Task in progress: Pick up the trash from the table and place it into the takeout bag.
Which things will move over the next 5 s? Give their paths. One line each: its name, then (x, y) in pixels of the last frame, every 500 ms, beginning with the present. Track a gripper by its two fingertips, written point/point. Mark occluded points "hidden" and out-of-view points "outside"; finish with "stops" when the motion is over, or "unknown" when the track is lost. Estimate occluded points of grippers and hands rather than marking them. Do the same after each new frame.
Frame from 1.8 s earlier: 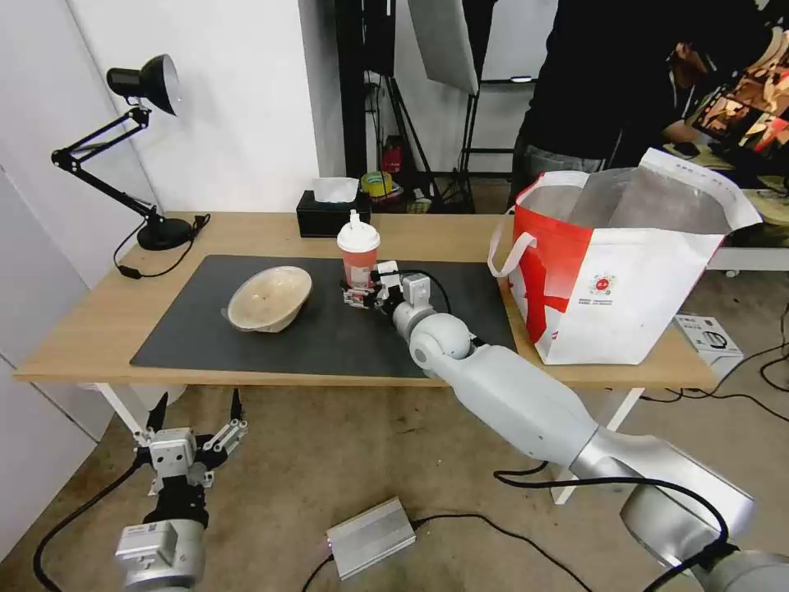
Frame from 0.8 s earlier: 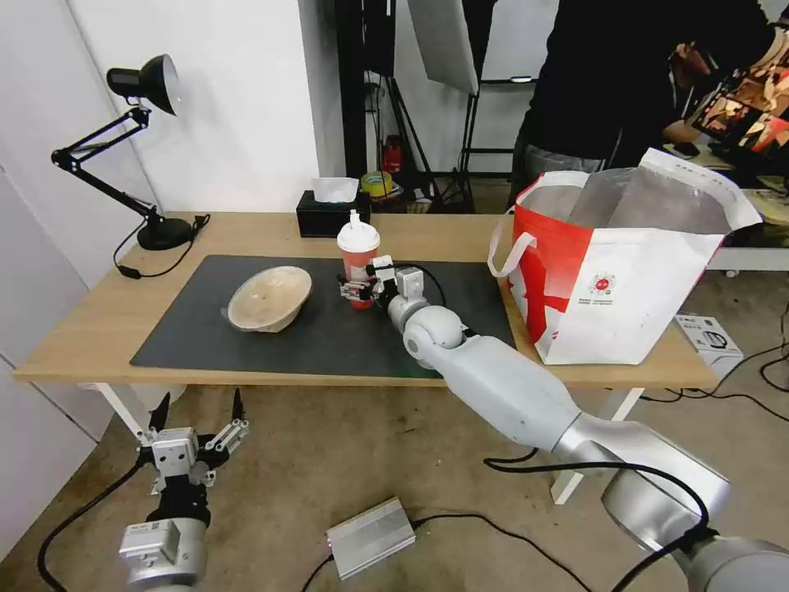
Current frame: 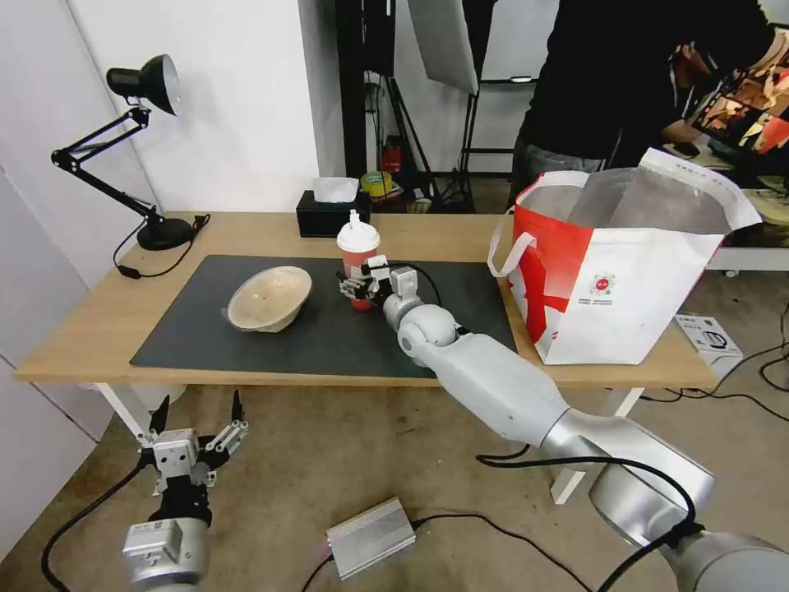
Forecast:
red cup with white lid: (359, 263) (362, 255) (364, 247) (372, 223) (393, 177) (431, 117) (480, 82) (534, 110) (589, 137) (610, 162) (608, 187)
robot's left gripper: (166, 401)/(238, 394) (165, 402)/(237, 395) (163, 402)/(236, 395) (162, 400)/(235, 395) (170, 392)/(243, 391) (181, 383)/(253, 389) (183, 384)/(256, 390) (183, 381)/(256, 388) (183, 383)/(255, 390) stops
robot's right gripper: (369, 266)/(339, 274) (364, 270)/(356, 272) (364, 267)/(362, 267) (361, 231)/(359, 232) (390, 186)/(387, 187) (414, 141)/(411, 143) (458, 85)/(455, 87) (566, 113)/(564, 116) (598, 147)/(595, 150) (608, 187)/(606, 189) (606, 208)/(604, 210)

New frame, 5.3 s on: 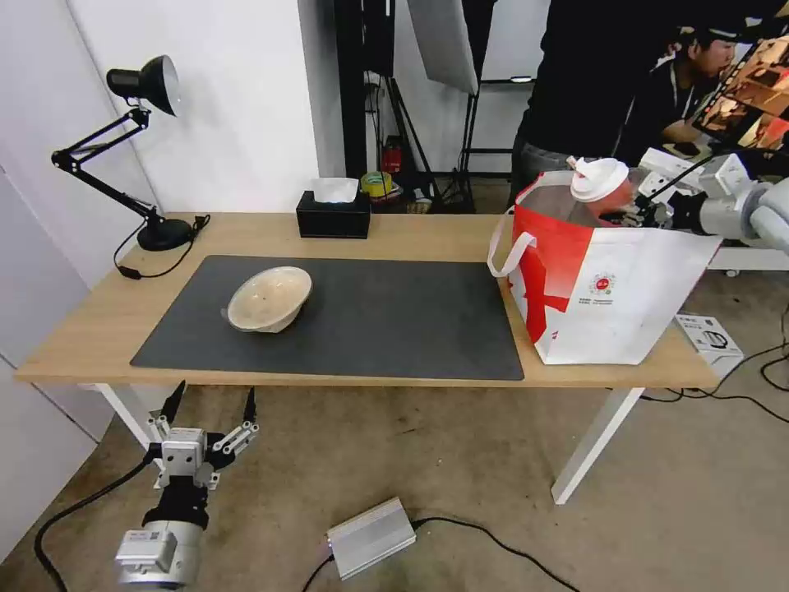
robot's right gripper: (606, 213)/(604, 215) (615, 204)/(599, 224) (632, 173)/(597, 215) (649, 62)/(595, 112) (661, 4)/(583, 42) (740, 26)/(639, 65) (681, 174)/(594, 194) (641, 297)/(565, 306) (622, 353)/(550, 357) (616, 377)/(547, 379) (614, 392)/(547, 392)

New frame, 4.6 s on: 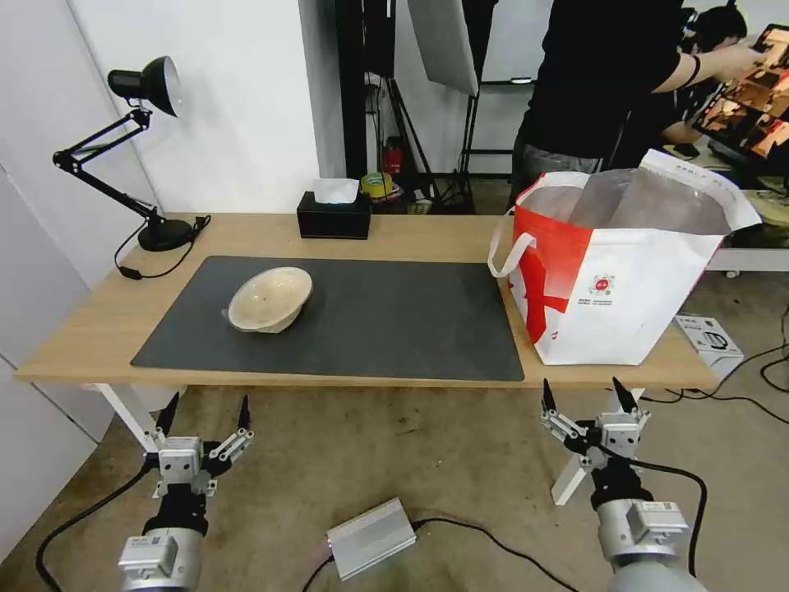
robot's left gripper: (175, 398)/(247, 399) (171, 397)/(243, 398) (167, 393)/(240, 394) (156, 358)/(236, 366) (178, 327)/(253, 352) (203, 303)/(264, 343) (205, 289)/(263, 330) (213, 286)/(267, 330) (227, 299)/(273, 345) (221, 305)/(265, 349) (216, 308)/(256, 348)
robot's right gripper: (615, 381)/(547, 382) (616, 393)/(548, 394) (619, 394)/(552, 396) (611, 389)/(544, 391) (585, 385)/(521, 390) (582, 390)/(519, 397) (592, 394)/(528, 400) (601, 396)/(536, 399) stops

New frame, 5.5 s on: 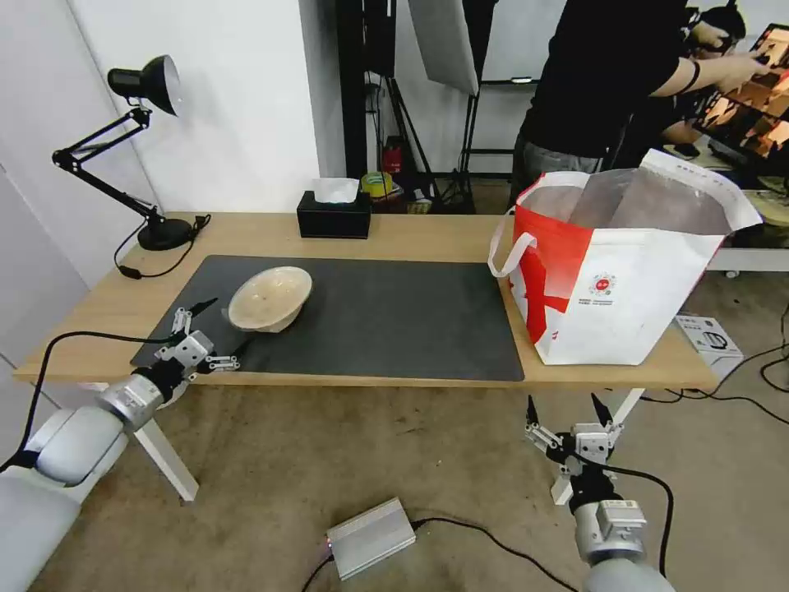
beige paper bowl: (269, 300) (269, 300) (269, 300) (269, 300) (269, 300) (269, 299) (269, 299) (266, 298) (253, 296) (259, 271) (265, 247)
robot's left gripper: (213, 299)/(252, 339) (215, 297)/(254, 336) (223, 299)/(260, 338) (227, 299)/(263, 337) (230, 293)/(265, 332) (235, 294)/(269, 332) (242, 295)/(272, 328) (255, 310)/(265, 322) (257, 324)/(257, 325) (261, 312)/(262, 312) (269, 277)/(269, 278)

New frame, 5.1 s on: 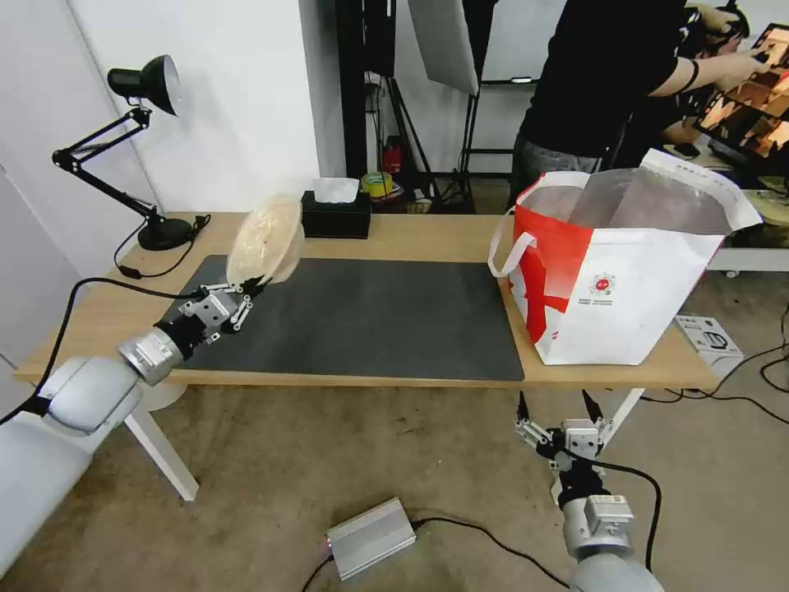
beige paper bowl: (266, 242) (266, 231) (325, 201) (384, 171) (457, 151) (538, 138) (566, 154) (585, 162) (603, 170) (621, 179) (618, 186)
robot's left gripper: (269, 276)/(269, 276) (269, 264)/(269, 265) (317, 226)/(317, 226) (372, 207)/(372, 207) (447, 180)/(447, 180) (521, 178)/(521, 178) (548, 192)/(548, 192) (562, 197)/(562, 198) (582, 204)/(582, 204) (594, 215)/(594, 216) (592, 227)/(592, 228)
robot's right gripper: (585, 394)/(522, 394) (590, 393)/(527, 394) (595, 388)/(532, 390) (595, 387)/(532, 389) (598, 388)/(535, 390) (609, 395)/(545, 395) (610, 399)/(546, 398) stops

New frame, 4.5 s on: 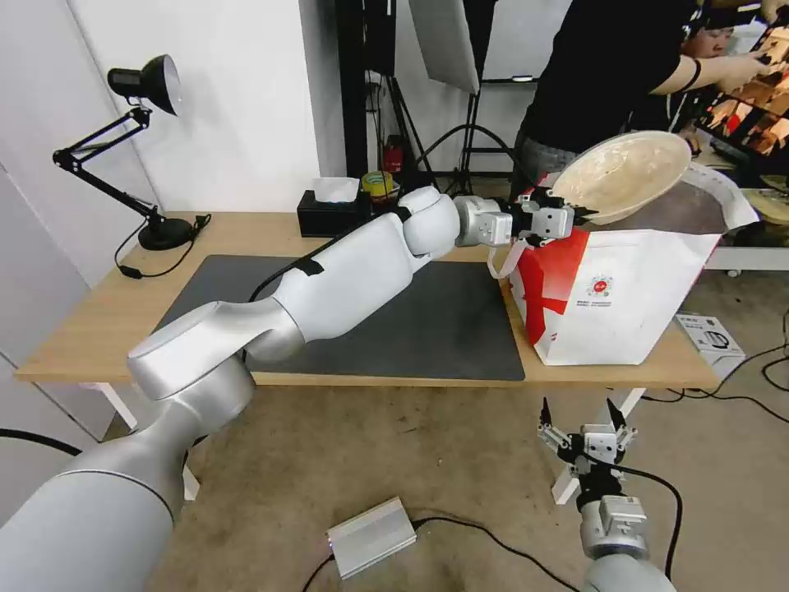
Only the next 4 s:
beige paper bowl: (621, 179) (618, 186) (598, 203) hidden hidden hidden hidden hidden hidden
robot's left gripper: (594, 215)/(594, 216) (592, 227)/(592, 228) (586, 217)/(584, 226) (592, 189)/(583, 235) (599, 169)/(588, 236) (574, 68)/(581, 146) outside/(452, 33) (242, 60)/(301, 115) (184, 182)/(249, 219)
robot's right gripper: (610, 402)/(546, 401) (611, 404)/(547, 402) (611, 404)/(547, 401) (611, 402)/(547, 399) (611, 400)/(547, 398) (611, 398)/(547, 396) (616, 393)/(551, 391) (611, 386)/(546, 386) (623, 385)/(556, 384)

